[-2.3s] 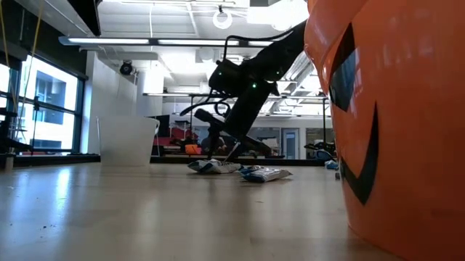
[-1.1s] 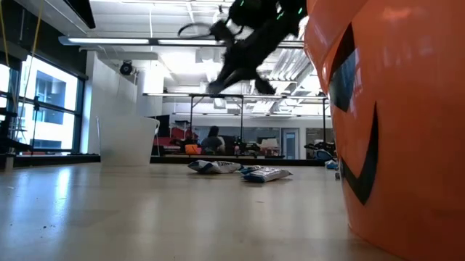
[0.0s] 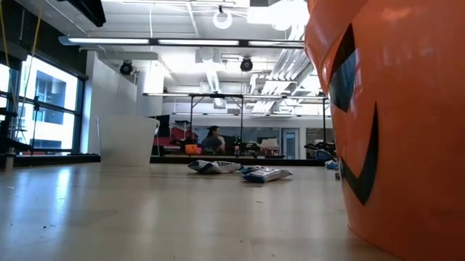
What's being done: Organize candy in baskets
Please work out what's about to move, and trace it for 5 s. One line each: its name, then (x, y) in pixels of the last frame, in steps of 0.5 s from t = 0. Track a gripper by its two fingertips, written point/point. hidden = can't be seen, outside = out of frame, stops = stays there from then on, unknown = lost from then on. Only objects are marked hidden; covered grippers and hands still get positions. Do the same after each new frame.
silver and blue candy bar: (225, 167) (225, 167) (225, 167) (225, 167) (225, 167) (226, 167) (230, 167) (235, 167) (235, 108) (235, 35) hidden
robot's left gripper: (101, 27)/(103, 24) (99, 27)/(102, 24) (100, 27)/(102, 24) (94, 29)/(96, 27) (94, 27)/(96, 24) (88, 20)/(89, 17) (85, 18)/(85, 15) (86, 17)/(87, 15) (86, 17)/(87, 14) (86, 17)/(87, 15) (91, 16)/(94, 13)
robot's right gripper: outside outside outside (257, 35)/(269, 46) (217, 112)/(235, 121) (210, 145)/(228, 154) (217, 176)/(235, 183) (229, 185)/(238, 187) (232, 165)/(232, 165) (238, 45)/(238, 46) outside

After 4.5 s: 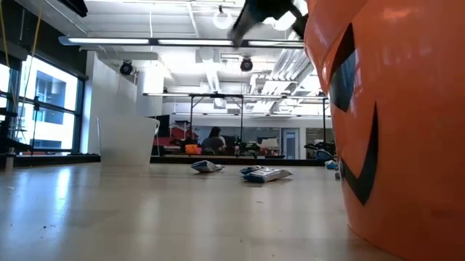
silver and blue candy bar: (207, 167) (207, 167) (207, 167) (207, 167) (207, 167) (207, 167) (207, 167) (207, 167) (209, 167) (205, 166) (190, 112)
robot's left gripper: (86, 17)/(87, 15) (91, 16)/(94, 13) (97, 15)/(100, 12) (104, 21)/(107, 19) (98, 21)/(102, 19) (92, 18)/(94, 16) (87, 16)/(89, 13) (81, 14)/(81, 10) (69, 9)/(68, 5) stops
robot's right gripper: (238, 45)/(238, 46) outside outside outside (380, 13)/(403, 26) (234, 73)/(250, 80) (205, 135)/(220, 144) (197, 168)/(210, 179) (206, 179)/(214, 185) (205, 178)/(205, 178) (181, 128)/(181, 128)

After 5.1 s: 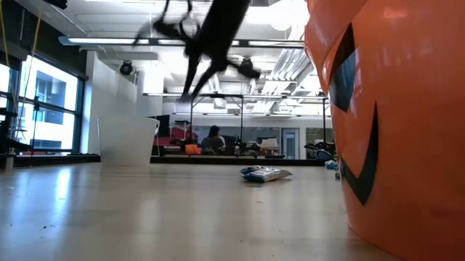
silver and blue candy bar: (267, 175) (267, 175) (267, 175) (267, 175) (267, 175) (267, 175) (266, 175) (263, 175) (261, 175) (253, 174) (242, 173)
robot's left gripper: (67, 9)/(67, 5) (66, 9)/(67, 4) (69, 9)/(71, 5) (76, 10)/(79, 6) (81, 12)/(83, 8) (80, 13)/(82, 8) (77, 13)/(78, 9) (71, 10)/(70, 6) (62, 7)/(60, 2) (58, 6)/(56, 1) (57, 6)/(55, 1)
robot's right gripper: (188, 109)/(188, 109) (285, 17)/(285, 17) outside outside outside outside (329, 30)/(352, 39) (271, 108)/(290, 117) (266, 167)/(288, 175) (247, 184)/(266, 192) (227, 178)/(245, 188)

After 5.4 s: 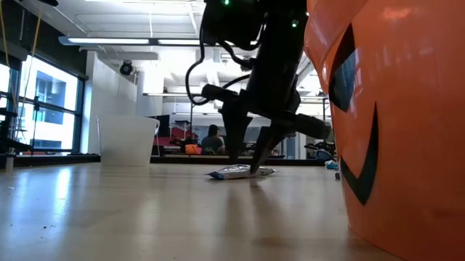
silver and blue candy bar: (232, 173) (235, 173) (237, 173) (243, 158) (248, 144) hidden hidden hidden hidden hidden hidden
robot's right gripper: (232, 172)/(249, 182) (242, 182)/(258, 190) (251, 197)/(261, 201) (256, 184)/(257, 184) (260, 125)/(260, 125) (365, 17)/(366, 17) outside outside (375, 42)/(399, 48) (282, 109)/(300, 113) (259, 144)/(266, 145)

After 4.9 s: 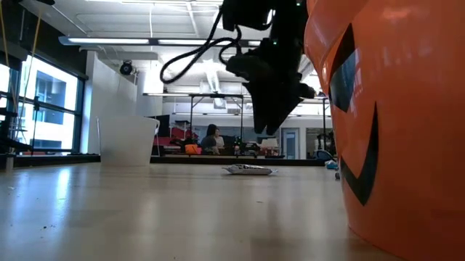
silver and blue candy bar: (248, 170) (248, 170) (243, 169) (233, 170) (229, 169) (230, 168) (248, 157) (291, 99) hidden hidden hidden
robot's left gripper: (54, 4)/outside (56, 6)/outside (60, 8)/(62, 3) stops
robot's right gripper: (257, 143)/(268, 144) (256, 146)/(257, 145) (255, 182)/(256, 180) (255, 198)/(257, 198) (255, 198)/(255, 198) (257, 188)/(257, 188) (269, 170)/(269, 170) (313, 116)/(313, 116) (424, 7)/(424, 7) outside outside

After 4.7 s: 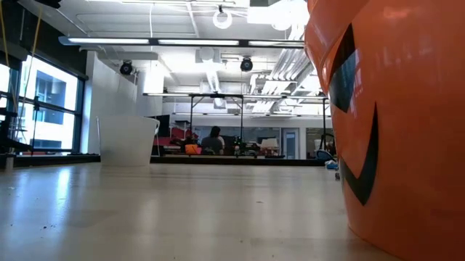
robot's right gripper: outside outside outside (414, 133)/(437, 130) (412, 155)/(432, 149) (412, 175)/(429, 170) (401, 186)/(420, 188) (414, 194)/(426, 195) (400, 163)/(402, 163) (342, 19)/(343, 20) outside

